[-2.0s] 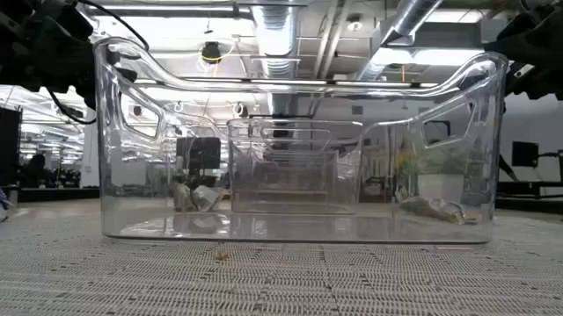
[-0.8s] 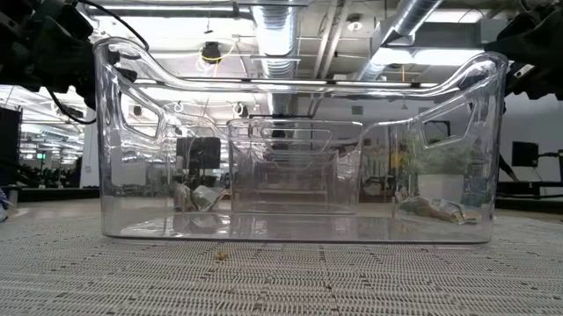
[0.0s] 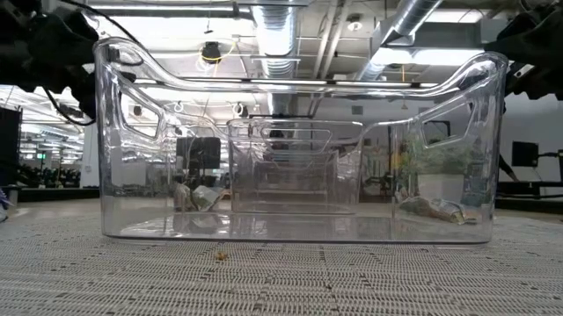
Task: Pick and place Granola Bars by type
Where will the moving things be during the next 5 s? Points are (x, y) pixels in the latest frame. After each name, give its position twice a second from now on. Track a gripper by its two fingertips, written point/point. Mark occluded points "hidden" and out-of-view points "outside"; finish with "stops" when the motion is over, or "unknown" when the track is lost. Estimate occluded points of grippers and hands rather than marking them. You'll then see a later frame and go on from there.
blue and tan granola bar: (184, 197) (184, 197) (184, 197) (184, 197) (184, 197) (184, 197) (184, 197) (186, 197) (189, 191) (194, 158) (201, 95)
robot's left gripper: (132, 78)/(116, 59) (137, 83)/(139, 58) (135, 83)/(140, 59) (146, 113)/(159, 97) (162, 165)/(178, 156) (181, 185)/(200, 176) (169, 190)/(189, 183) (174, 206)/(194, 199) (185, 203)/(192, 200) (191, 155)/(197, 151) (202, 69)/(206, 63)

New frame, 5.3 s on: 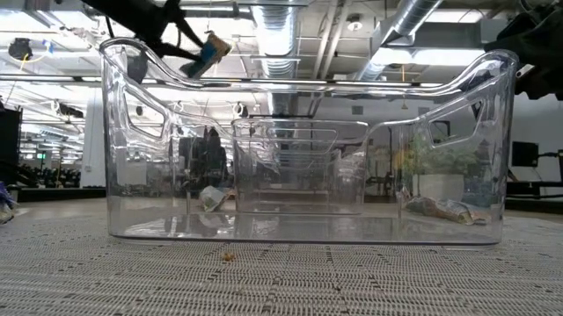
blue and tan granola bar: (206, 57) (236, 81) (267, 104) (276, 125) (278, 169) (280, 192) stops
robot's left gripper: (210, 60)/(213, 55) (265, 70)/(267, 65) (277, 100)/(279, 100) (276, 111)/(278, 112) (270, 111)/(275, 113) (263, 110)/(270, 110) (238, 74)/(243, 71) (169, 51)/(172, 43) (149, 46)/(144, 38) (172, 61)/(157, 71) (179, 72)/(160, 81)

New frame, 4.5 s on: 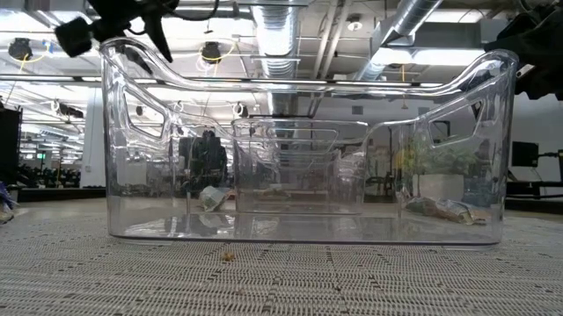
white and green granola bar: (215, 197) (215, 197) (215, 197) (220, 197) (225, 198) (226, 198) (225, 196) (227, 192) (203, 180) (201, 138) (202, 100)
robot's left gripper: (172, 61)/(157, 71) (179, 72)/(160, 81) (208, 139)/(190, 153) (212, 173)/(197, 188) (224, 183)/(211, 199) (226, 184)/(212, 200) (230, 183)/(217, 199) (223, 192)/(223, 192) (210, 186)/(210, 186) (202, 127)/(202, 127) (199, 80)/(199, 80)

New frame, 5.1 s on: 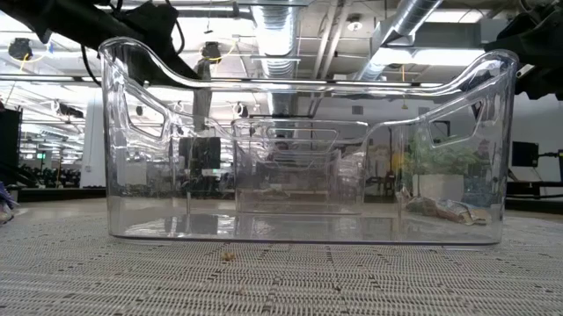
white and green granola bar: (202, 93) (234, 98) (265, 103) (274, 127) (282, 181) (283, 193) stops
robot's left gripper: (199, 79)/(200, 79) (211, 70)/(211, 70) (269, 76)/(269, 76) (281, 120)/(281, 120) (274, 122)/(277, 125) (264, 98)/(269, 96) (230, 7)/outside outside outside outside outside

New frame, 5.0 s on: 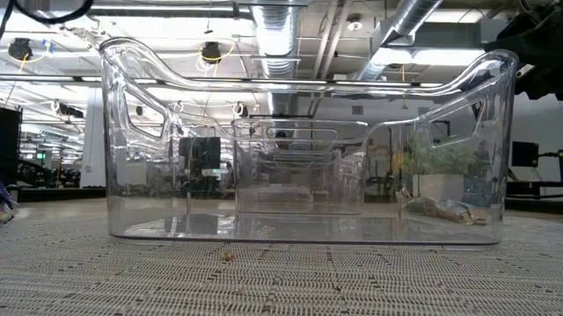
blue and purple granola bar: (6, 203) (6, 203) (6, 203) (6, 203) (6, 203) (6, 203) (6, 203) (6, 203) (6, 203) (12, 204) (19, 206)

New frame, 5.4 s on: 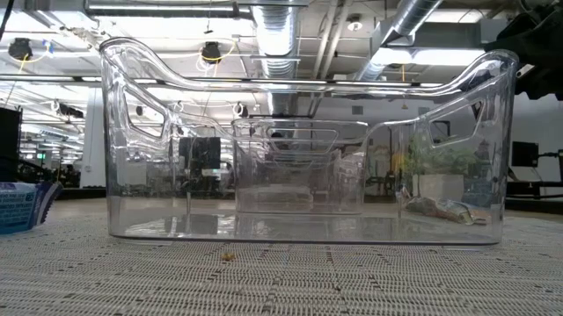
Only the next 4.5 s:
blue granola bar: hidden hidden hidden (287, 40) (294, 83) (300, 129) (298, 160) (297, 198) stops
robot's left gripper: outside outside outside (284, 32)/(285, 29) (299, 82)/(300, 80) (294, 129)/(294, 128) (293, 131)/(295, 127) (304, 113)/(307, 106) (330, 7)/outside outside

